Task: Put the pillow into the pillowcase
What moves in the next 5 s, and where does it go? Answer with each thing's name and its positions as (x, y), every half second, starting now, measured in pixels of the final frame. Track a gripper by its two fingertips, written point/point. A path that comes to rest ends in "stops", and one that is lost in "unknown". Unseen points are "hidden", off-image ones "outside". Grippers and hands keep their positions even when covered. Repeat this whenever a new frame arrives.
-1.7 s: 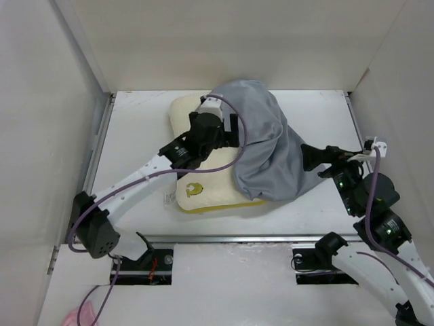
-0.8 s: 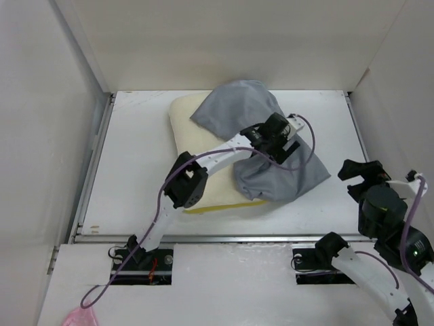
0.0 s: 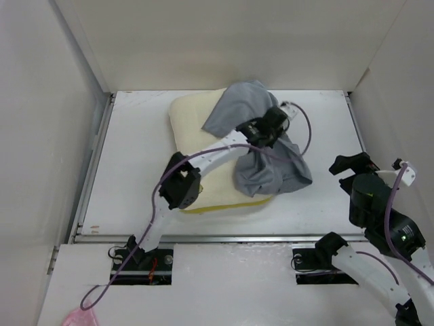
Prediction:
cream pillow: (220, 150) (220, 150) (227, 149) (281, 141) (310, 149) stops
grey pillowcase: (258, 140) (159, 134) (86, 126) (189, 103) (182, 135) (182, 138) (182, 134) (183, 131) (197, 115) (210, 93) (217, 96)
robot's left gripper: (268, 134)/(269, 135) (106, 16)/(107, 15) (123, 56)/(124, 55) (154, 65)/(156, 64) (139, 86)/(166, 76) (181, 176)/(206, 172) (185, 187)/(192, 185) (192, 151)/(192, 151) (188, 127)/(189, 126) (164, 78)/(165, 77) (92, 37)/(94, 37)
robot's right gripper: (340, 155)/(359, 174) (279, 144)/(304, 148) (242, 155)/(253, 153) (309, 136)/(310, 137) (283, 125)/(307, 128) (255, 135)/(277, 132) (253, 143)/(275, 140) (232, 153)/(251, 144) (220, 163)/(232, 156) (252, 99)/(252, 99) (350, 7)/(350, 7)

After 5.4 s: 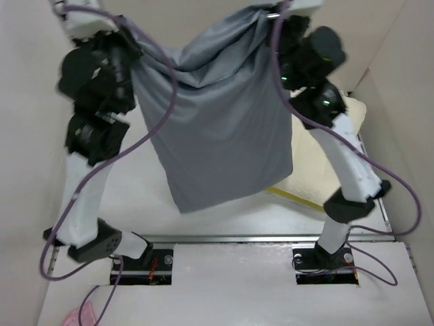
grey pillowcase: (218, 116) (203, 109) (189, 101) (193, 119) (195, 134) (197, 149) (196, 154) (183, 161) (183, 159) (176, 159) (176, 159)
robot's left gripper: (114, 18)/(116, 17) outside (77, 63)/(78, 62) (147, 177)/(164, 166) (162, 140)/(184, 129) (167, 115)/(188, 110) (174, 126)/(176, 125) (139, 146)/(140, 146) (136, 172)/(147, 160) (169, 132)/(193, 124) (253, 163)/(272, 173)
robot's right gripper: (276, 3)/(276, 3) outside (243, 45)/(244, 45) (240, 153)/(258, 145) (244, 141)/(265, 134) (232, 171)/(251, 162) (228, 179)/(247, 170) (228, 166)/(228, 165) (231, 111)/(246, 107) (264, 135)/(287, 135) (318, 164)/(339, 177)

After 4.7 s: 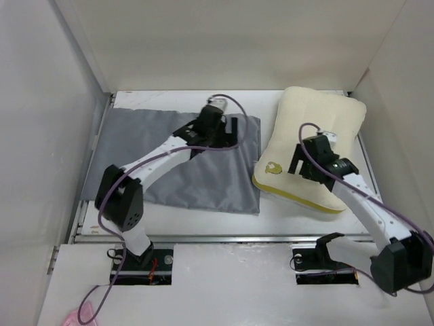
cream pillow: (312, 150) (313, 151) (316, 140) (319, 132) (320, 131) (325, 125) (326, 122) (325, 124) (325, 130) (319, 139) (308, 134)
robot's left gripper: (214, 140)/(237, 141) (266, 169)/(278, 175) (273, 142)/(274, 142) (237, 120)/(258, 125) (236, 150)/(257, 157) (244, 146)/(263, 152) (245, 152)/(261, 157) (253, 155)/(255, 156) (247, 135)/(248, 135) (244, 124)/(245, 125) (249, 141)/(250, 141)
robot's right gripper: (295, 168)/(318, 175) (316, 171)/(336, 185) (291, 178)/(309, 185) (294, 146)/(317, 149) (270, 150)/(290, 147) (300, 121)/(300, 121) (303, 114)/(303, 114) (301, 119)/(301, 119) (303, 131)/(303, 131) (286, 162)/(286, 162) (270, 126)/(270, 126)

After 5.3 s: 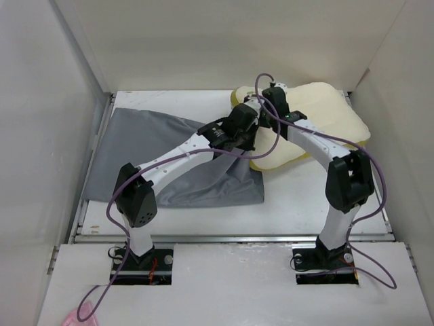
cream pillow: (301, 123) (308, 128) (306, 143) (305, 150) (302, 136) (298, 116) (287, 111) (278, 115) (281, 131) (286, 145) (295, 147)
grey pillowcase: (172, 160) (172, 161) (172, 160) (172, 160) (173, 152) (175, 142) (177, 140) (177, 145) (184, 162) (190, 175) (193, 176)
robot's left gripper: (253, 142)/(254, 142) (242, 149)/(243, 149) (225, 122)/(226, 122) (232, 122)/(233, 123) (243, 123)/(244, 123) (244, 155)/(245, 156) (245, 155)/(246, 155) (234, 147)/(235, 147) (204, 123)/(205, 123) (183, 125)/(184, 125) (182, 124)/(199, 123)
robot's right gripper: (256, 119)/(256, 119) (261, 128)/(261, 128) (284, 143)/(284, 143) (269, 169)/(269, 169) (250, 136)/(250, 136) (254, 106)/(254, 106) (248, 90)/(248, 90) (232, 109)/(232, 109) (237, 153)/(237, 153) (258, 172)/(258, 172) (277, 170)/(277, 170)

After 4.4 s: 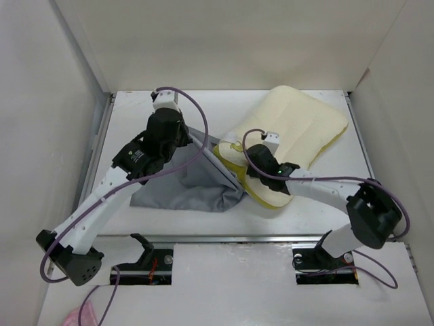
cream pillow: (283, 144) (293, 147) (302, 148) (313, 144) stops
grey pillowcase: (189, 175) (192, 176) (195, 176) (197, 173) (197, 173) (182, 145) (164, 110) (150, 89) (157, 104) (178, 151) (172, 153)
robot's left gripper: (186, 128)/(187, 127) (190, 126)/(191, 126) (162, 142)/(185, 133) (146, 181)/(165, 166) (150, 203)/(166, 185) (158, 185)/(159, 185) (85, 49)/(86, 48) (65, 27)/(66, 26) (80, 91)/(81, 90) (100, 156)/(116, 136) (198, 129)/(221, 130)
robot's right gripper: (252, 166)/(252, 166) (275, 170)/(275, 170) (283, 167)/(283, 167) (268, 161)/(288, 161) (223, 178)/(240, 164) (231, 171)/(231, 171) (303, 45)/(303, 45) (245, 26)/(245, 26) (219, 121)/(219, 121) (222, 186)/(236, 169) (267, 148)/(291, 145)

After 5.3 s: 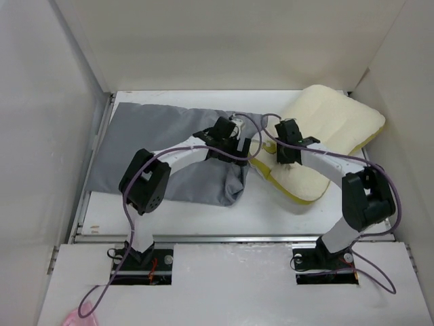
cream pillow: (317, 142) (319, 137) (314, 133) (309, 130) (303, 126) (292, 118) (286, 116) (289, 127) (289, 127) (283, 138) (268, 168)
grey pillowcase: (172, 153) (174, 153) (174, 152) (174, 150) (174, 147) (175, 139) (176, 137) (175, 149) (175, 149) (173, 147) (169, 141)
robot's left gripper: (226, 157)/(246, 163) (237, 159)/(237, 160) (233, 139)/(233, 140) (243, 147)/(244, 147) (243, 154)/(244, 154) (246, 158)/(247, 158) (247, 159)/(248, 160) (221, 139)/(242, 140) (209, 108)/(232, 106) (224, 120)/(225, 120) (238, 118)/(239, 118)
robot's right gripper: (283, 160)/(283, 160) (299, 135)/(299, 135) (299, 155)/(299, 155) (272, 159)/(272, 159) (266, 117)/(266, 117) (249, 114)/(249, 114) (243, 105)/(243, 105) (232, 119)/(246, 129) (250, 107)/(271, 110) (254, 126)/(255, 126) (246, 142)/(246, 142)

